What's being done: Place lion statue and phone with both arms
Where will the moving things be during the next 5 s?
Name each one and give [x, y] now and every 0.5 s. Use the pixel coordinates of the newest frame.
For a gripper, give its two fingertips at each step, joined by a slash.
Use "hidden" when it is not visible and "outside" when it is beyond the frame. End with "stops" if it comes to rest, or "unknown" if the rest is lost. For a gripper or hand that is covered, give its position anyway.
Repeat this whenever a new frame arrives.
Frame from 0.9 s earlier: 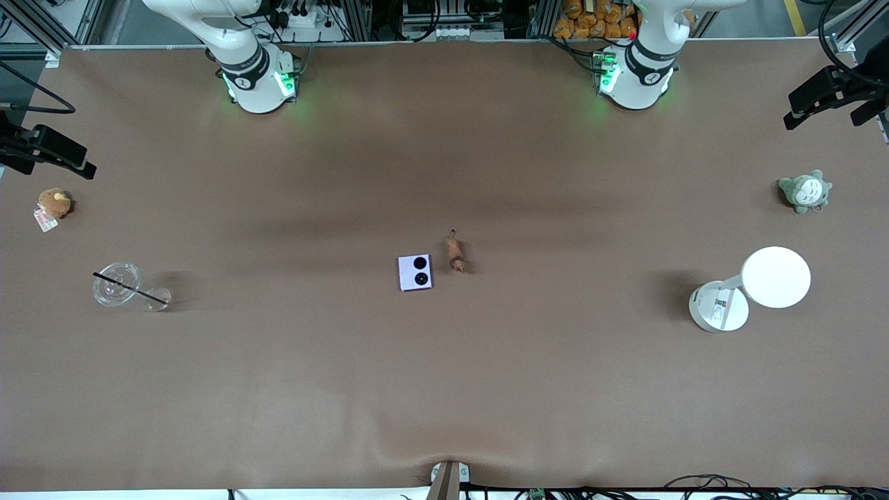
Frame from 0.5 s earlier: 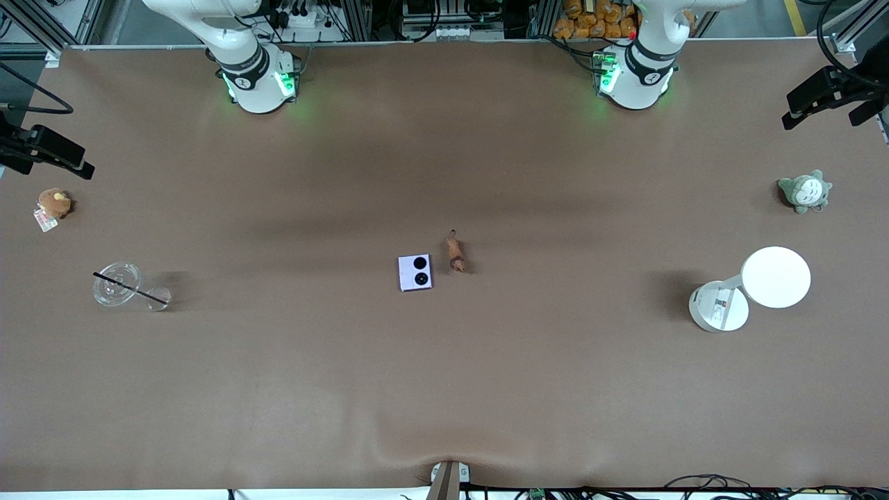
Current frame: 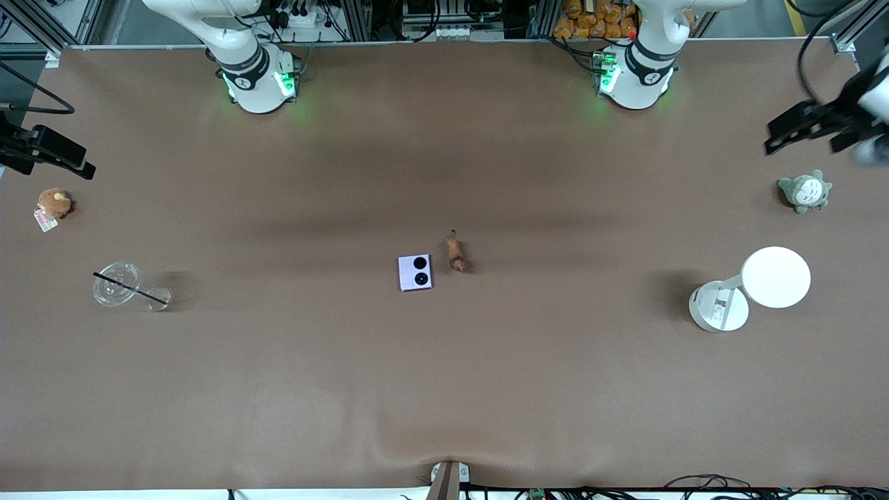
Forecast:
brown lion statue: [456, 253] [456, 253] hidden hidden hidden hidden hidden hidden hidden [620, 294] hidden
robot's left gripper: [763, 155]/[822, 152] [632, 222]/[684, 224] [523, 252]/[567, 250] [451, 269]/[490, 263] [441, 268]/[476, 259] [441, 271]/[469, 263] [455, 280]/[469, 277] [520, 295]/[537, 294] [578, 317]/[594, 317] [618, 321]/[634, 320] [642, 321]/[657, 320]
robot's right gripper: [35, 170]/[92, 174] [38, 171]/[95, 175] [41, 173]/[98, 177] [44, 175]/[101, 178] [81, 200]/[135, 201] [138, 236]/[188, 233] [163, 254]/[212, 250] [208, 274]/[255, 273] [252, 292]/[296, 291] [302, 289]/[343, 288] [359, 279]/[396, 274]

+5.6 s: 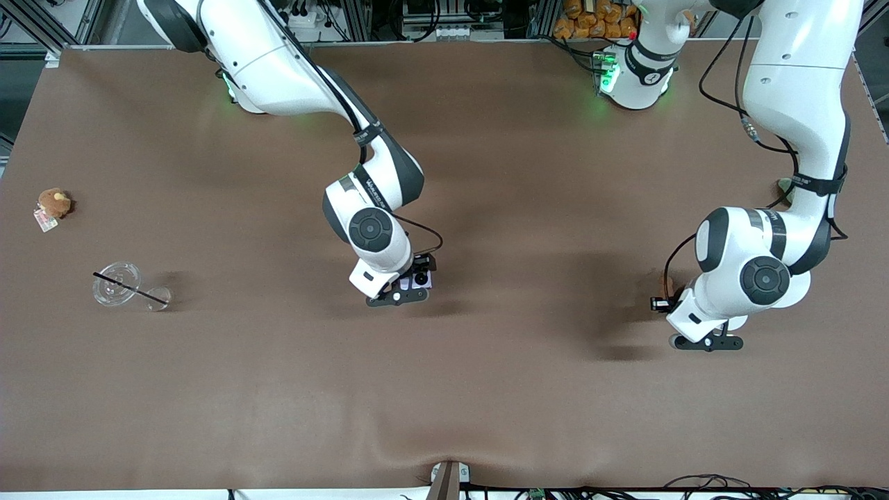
lavender flip phone: [414, 272] [414, 272] [414, 272] [396, 277] [284, 306] [216, 318] [195, 320] stops
robot's left gripper: [658, 311]/[673, 311] [667, 311]/[682, 311] [666, 311]/[681, 312] [662, 310]/[686, 310] [658, 312]/[697, 313] [662, 309]/[705, 311] [677, 294]/[725, 296] [724, 266]/[781, 266] [762, 191]/[828, 189] [750, 149]/[812, 148] [762, 140]/[822, 138]
robot's right gripper: [386, 276]/[423, 271] [399, 276]/[435, 272] [396, 279]/[431, 274] [394, 282]/[424, 282] [272, 315]/[306, 321] [182, 322]/[214, 322] [184, 329]/[214, 327] [176, 323]/[206, 323] [173, 323]/[208, 323] [119, 333]/[161, 332] [67, 251]/[119, 253]

